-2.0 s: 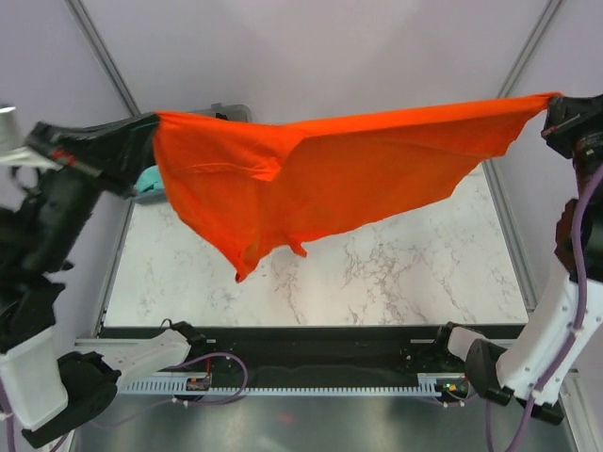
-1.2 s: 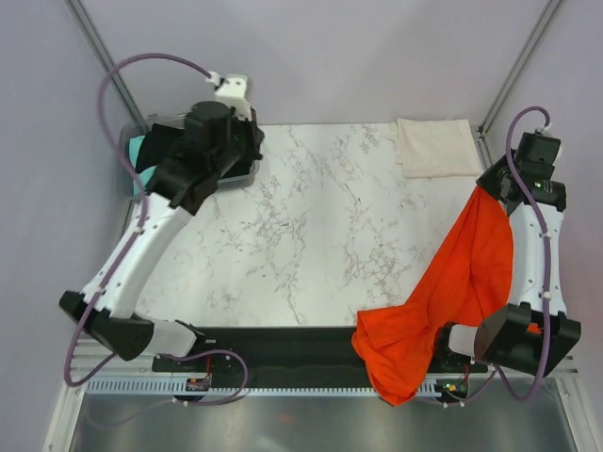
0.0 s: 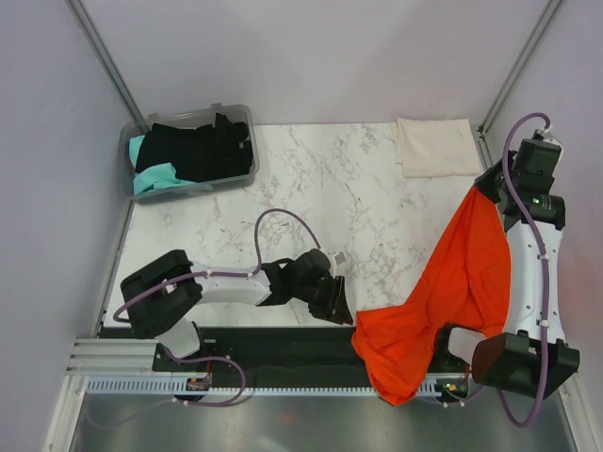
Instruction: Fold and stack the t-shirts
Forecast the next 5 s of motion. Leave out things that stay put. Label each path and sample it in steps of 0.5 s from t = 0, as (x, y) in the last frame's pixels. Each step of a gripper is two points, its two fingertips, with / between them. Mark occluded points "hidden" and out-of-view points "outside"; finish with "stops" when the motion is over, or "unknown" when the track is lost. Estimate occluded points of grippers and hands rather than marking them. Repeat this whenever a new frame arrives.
orange t-shirt: (449, 302) (449, 302) (449, 303) (437, 299) (399, 250) (346, 199) (348, 237) (350, 264) stops
robot's left gripper: (344, 322)/(352, 322) (354, 325)/(362, 325) (356, 331)/(363, 330) (357, 318)/(357, 318) (319, 224)/(319, 224) (256, 221)/(256, 221) (258, 243)/(258, 243) (258, 228)/(276, 232) (249, 242)/(262, 240) (258, 237)/(267, 232) (260, 240)/(269, 236)
robot's right gripper: (479, 180)/(479, 180) (479, 180)/(479, 180) (478, 183)/(478, 183) (478, 183)/(478, 183) (491, 152)/(491, 152) (500, 141)/(500, 141) (460, 195)/(460, 195) (455, 194)/(455, 194) (449, 191)/(449, 191) stops

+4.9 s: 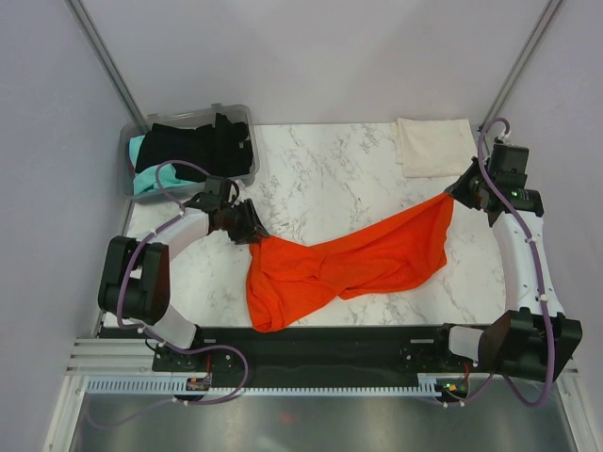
orange t-shirt: (349, 264) (349, 264) (349, 264) (329, 224) (319, 197) (314, 231) (321, 284) (337, 270) (340, 231) (337, 156) (336, 198)
robot's left gripper: (260, 240)/(268, 236) (262, 242)/(269, 239) (269, 243)/(271, 242) (263, 172)/(263, 172) (216, 112)/(216, 112) (44, 186)/(44, 186) (255, 172)/(255, 172) (283, 183)/(283, 183) (271, 146)/(271, 146) (190, 108)/(190, 108) (84, 157)/(84, 157)
robot's right gripper: (448, 190)/(448, 190) (448, 190)/(448, 190) (448, 190)/(448, 190) (455, 181)/(455, 181) (502, 128)/(502, 128) (577, 173)/(577, 173) (456, 196)/(456, 196) (442, 203)/(442, 203) (452, 181)/(452, 181) (518, 109)/(518, 109) (538, 123)/(538, 123)

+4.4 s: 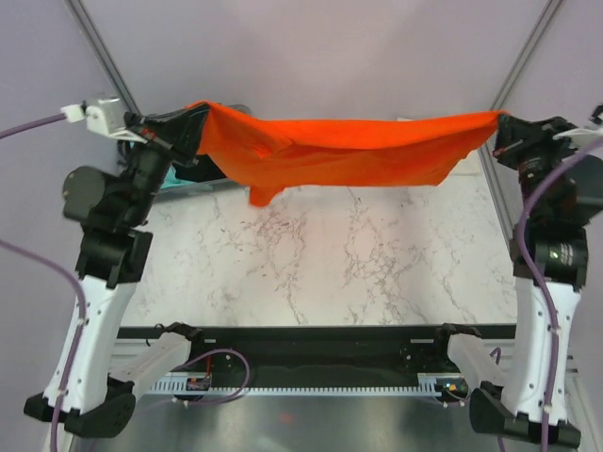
orange t-shirt: (337, 151) (336, 192) (335, 234) (334, 276) stops
robot's left gripper: (205, 102)/(205, 102) (69, 164)/(69, 164) (233, 165)/(233, 165) (271, 192)/(271, 192) (279, 173)/(279, 173) (270, 173)/(270, 173) (272, 188)/(279, 187) (264, 192)/(271, 191) (260, 210)/(270, 209) stops
robot's right gripper: (505, 113)/(505, 113) (552, 122)/(552, 122) (455, 174)/(455, 174) (449, 198)/(449, 198) (448, 192)/(448, 192) (449, 193)/(449, 193) (447, 194)/(447, 194) (443, 196)/(443, 196) stops

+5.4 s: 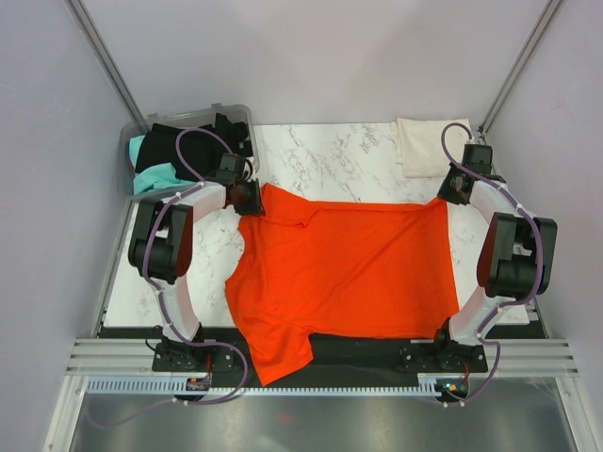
orange t-shirt: (335, 276) (335, 276) (335, 276) (335, 279) (335, 283) (334, 287) stops
robot's left gripper: (262, 213)/(264, 213) (261, 211)/(264, 211) (263, 210)/(263, 210) (261, 199)/(261, 199) (254, 232)/(254, 232) (248, 254)/(248, 254) (247, 261)/(247, 261) (244, 264)/(249, 262) (235, 225)/(254, 222) (240, 221)/(252, 219) (242, 222)/(252, 219)
robot's right gripper: (442, 197)/(442, 197) (441, 198)/(441, 198) (441, 198)/(441, 198) (441, 202)/(441, 202) (450, 212)/(450, 212) (447, 241)/(447, 241) (448, 250)/(448, 250) (445, 254)/(453, 258) (436, 224)/(456, 233) (437, 229)/(449, 234) (438, 227)/(449, 231)

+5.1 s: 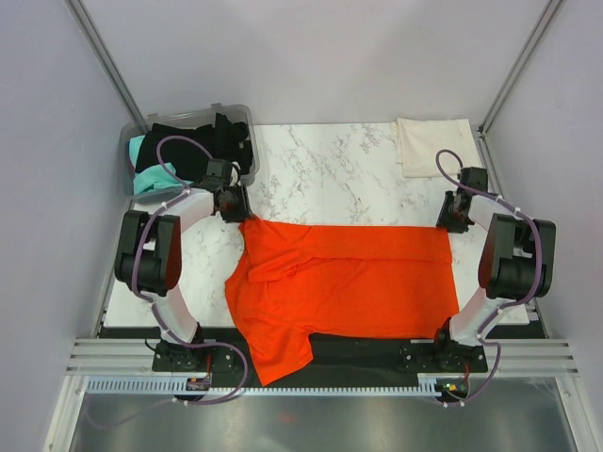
orange t-shirt: (334, 288) (336, 277) (339, 263) stops
robot's left gripper: (245, 219)/(252, 218) (243, 215)/(243, 215) (243, 204)/(243, 204) (227, 206)/(243, 200) (238, 251)/(255, 245) (239, 296)/(253, 287) (239, 294)/(254, 284) (240, 293)/(250, 286) (241, 288)/(243, 287) (224, 280)/(244, 267) (252, 316)/(271, 306)
robot's right gripper: (439, 228)/(446, 230) (443, 224)/(443, 224) (440, 203)/(440, 203) (445, 194)/(465, 202) (426, 218)/(446, 226) (347, 313)/(363, 311) (316, 340)/(334, 335) (315, 334)/(326, 331) (326, 331)/(326, 331) (314, 328)/(328, 324) (366, 279)/(387, 282)

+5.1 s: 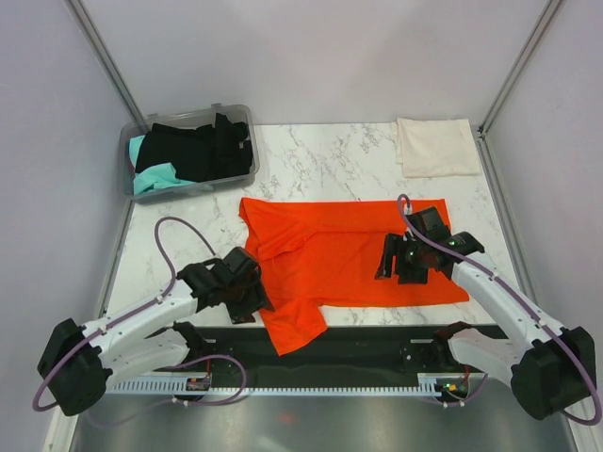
orange t-shirt: (343, 261) (343, 261) (347, 259) (349, 258) (349, 258) (348, 257) (348, 248) (348, 239) (346, 236) stops
robot's left gripper: (255, 318)/(272, 309) (265, 316)/(271, 312) (276, 303)/(276, 303) (285, 304)/(285, 304) (285, 294)/(285, 294) (280, 298)/(280, 298) (278, 261)/(278, 261) (270, 237)/(270, 237) (267, 229)/(267, 229) stops
robot's right gripper: (375, 277)/(396, 281) (388, 279)/(409, 285) (427, 275)/(440, 284) (453, 287)/(463, 296) (450, 291)/(459, 300) (450, 294)/(450, 294) (455, 266)/(455, 266) (450, 253)/(450, 253) (448, 246)/(448, 246) (446, 241)/(446, 241) (444, 237)/(445, 237)

